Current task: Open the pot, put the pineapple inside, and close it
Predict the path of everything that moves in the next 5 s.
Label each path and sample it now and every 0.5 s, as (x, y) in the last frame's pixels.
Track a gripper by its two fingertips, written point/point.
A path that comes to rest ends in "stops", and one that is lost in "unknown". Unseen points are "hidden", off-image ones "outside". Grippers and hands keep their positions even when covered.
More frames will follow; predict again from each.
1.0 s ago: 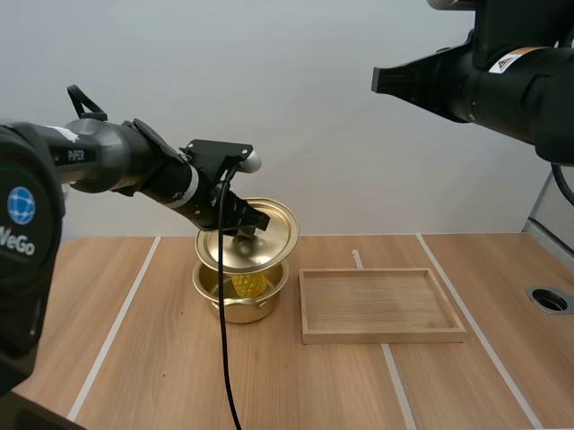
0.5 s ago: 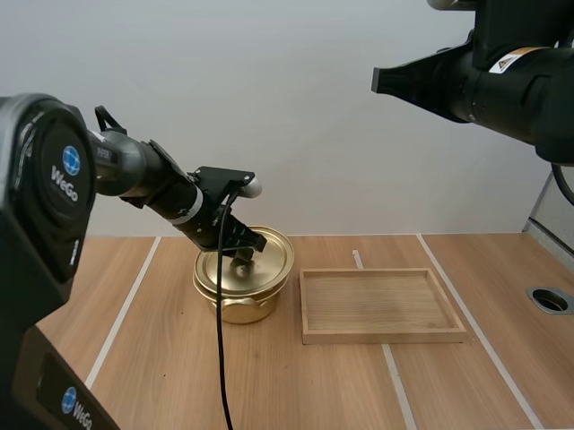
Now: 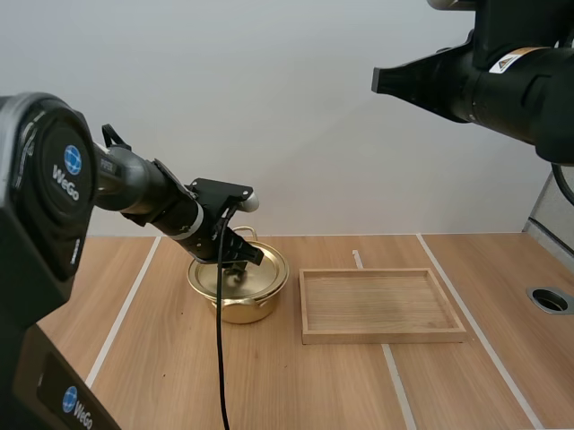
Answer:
robot's left gripper: (230, 265)/(243, 269) (230, 265)/(243, 269) (225, 259)/(258, 267) (203, 172)/(244, 186) (146, 54)/(212, 79) outside/(191, 33) (87, 15)/(177, 44) (98, 88)/(100, 88) (149, 248)/(150, 248) (152, 249)/(152, 249) (164, 293)/(164, 293)
robot's right gripper: (428, 76)/(428, 76) (428, 76)/(428, 76) (428, 76)/(428, 76) (428, 76)/(428, 76) (428, 76)/(428, 76) (426, 88)/(426, 88) (393, 167)/(393, 167) (438, 213)/(438, 213) (425, 255)/(425, 255) (400, 292)/(400, 292) (392, 318)/(392, 318)

